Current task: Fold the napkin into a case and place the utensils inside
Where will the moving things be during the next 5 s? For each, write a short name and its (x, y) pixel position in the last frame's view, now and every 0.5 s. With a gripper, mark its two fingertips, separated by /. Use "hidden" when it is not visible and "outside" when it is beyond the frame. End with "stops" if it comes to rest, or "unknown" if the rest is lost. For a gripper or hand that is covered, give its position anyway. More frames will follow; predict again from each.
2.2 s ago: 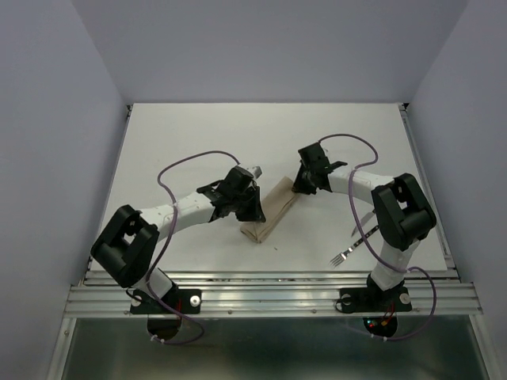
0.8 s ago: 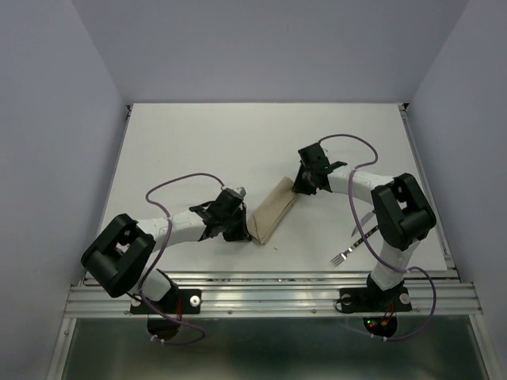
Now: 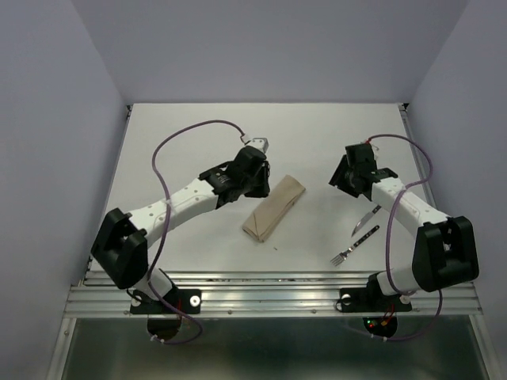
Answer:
robot's left gripper: (263, 189)/(268, 189) (286, 181)/(296, 183) (296, 186)/(305, 190) (296, 192)/(304, 196) (297, 193)/(301, 195) stops
robot's right gripper: (331, 182)/(343, 188) (336, 194)/(358, 207) (336, 196)/(358, 209) (336, 197)/(358, 210) (337, 197)/(358, 210) (337, 197)/(358, 210) (336, 197)/(358, 210) (333, 196)/(355, 208) (330, 196)/(351, 209) stops

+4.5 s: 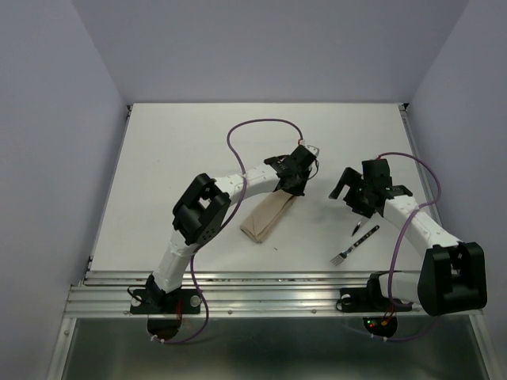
robot's left gripper: (299, 192)/(299, 192) (299, 193)/(300, 193) (300, 193)/(300, 193) (295, 189)/(295, 189) (295, 190)/(295, 190) (292, 184)/(292, 184) (291, 184)/(291, 184) (291, 184)/(291, 184) (292, 185)/(292, 185) (293, 192)/(293, 192) (290, 200)/(290, 200)
robot's right gripper: (330, 196)/(351, 209) (330, 196)/(351, 209) (326, 196)/(348, 208) (307, 204)/(321, 208) (301, 202)/(306, 204) (292, 193)/(298, 194) (289, 194)/(296, 195) (293, 193)/(294, 194) (296, 190)/(296, 190) stops

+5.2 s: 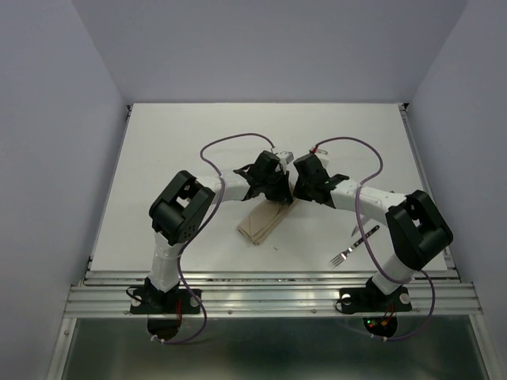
robot's left gripper: (292, 201)/(292, 201) (294, 199)/(294, 199) (296, 201)/(296, 201) (289, 200)/(296, 202) (290, 198)/(291, 198) (281, 196)/(295, 198) (286, 194)/(286, 194) (290, 188)/(290, 188) (292, 197)/(292, 197) (292, 197)/(292, 197) (293, 192)/(293, 192)

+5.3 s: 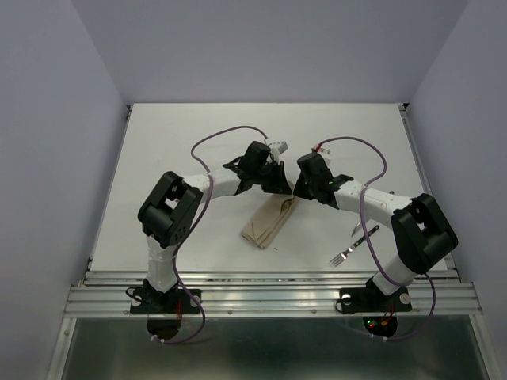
robot's left gripper: (291, 192)/(291, 192) (295, 198)/(295, 198) (297, 201)/(297, 201) (294, 194)/(294, 194) (295, 193)/(295, 193) (296, 192)/(296, 192) (293, 198)/(293, 198) (295, 197)/(295, 197) (297, 197)/(297, 197) (301, 199)/(301, 199) (301, 200)/(301, 200)

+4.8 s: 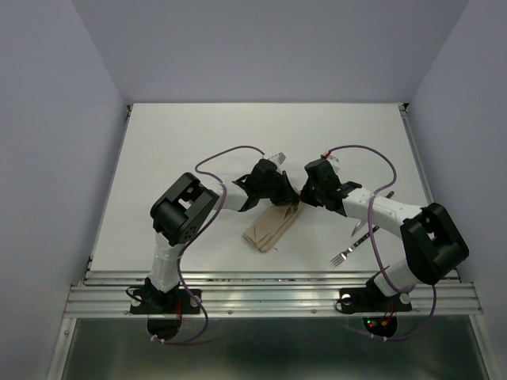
beige folded napkin: (276, 220) (279, 221) (280, 222) (279, 224) (281, 225) (281, 225) (283, 226) (286, 227) stops
robot's left gripper: (300, 200)/(300, 200) (303, 202)/(303, 202) (308, 204)/(308, 204) (306, 208)/(306, 208) (301, 215)/(301, 215) (298, 204)/(298, 204) (292, 210)/(292, 210) (299, 213)/(299, 213) (299, 210)/(299, 210) (303, 210)/(303, 210) (306, 211)/(306, 211)

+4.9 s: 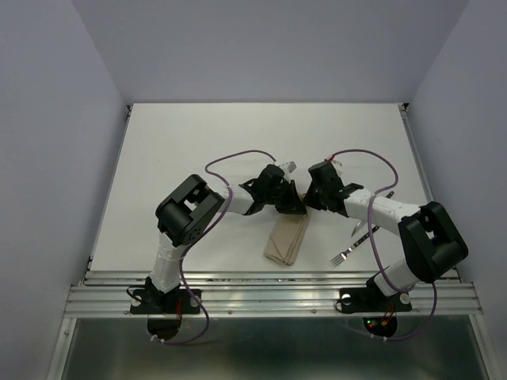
robot's left gripper: (306, 211)/(306, 211) (304, 211)/(304, 211) (301, 211)/(301, 211) (305, 208)/(305, 208) (307, 207)/(307, 207) (307, 207)/(307, 207) (308, 207)/(308, 207) (308, 207)/(308, 207) (310, 204)/(310, 204) (313, 200)/(313, 200) (314, 199)/(314, 199)
robot's right gripper: (303, 200)/(305, 201) (306, 187)/(311, 189) (315, 203)/(317, 204) (312, 207)/(314, 208) (310, 204)/(313, 205) (312, 201)/(315, 201) (314, 200)/(316, 201) (315, 201)/(315, 201) (313, 198)/(313, 198) stops

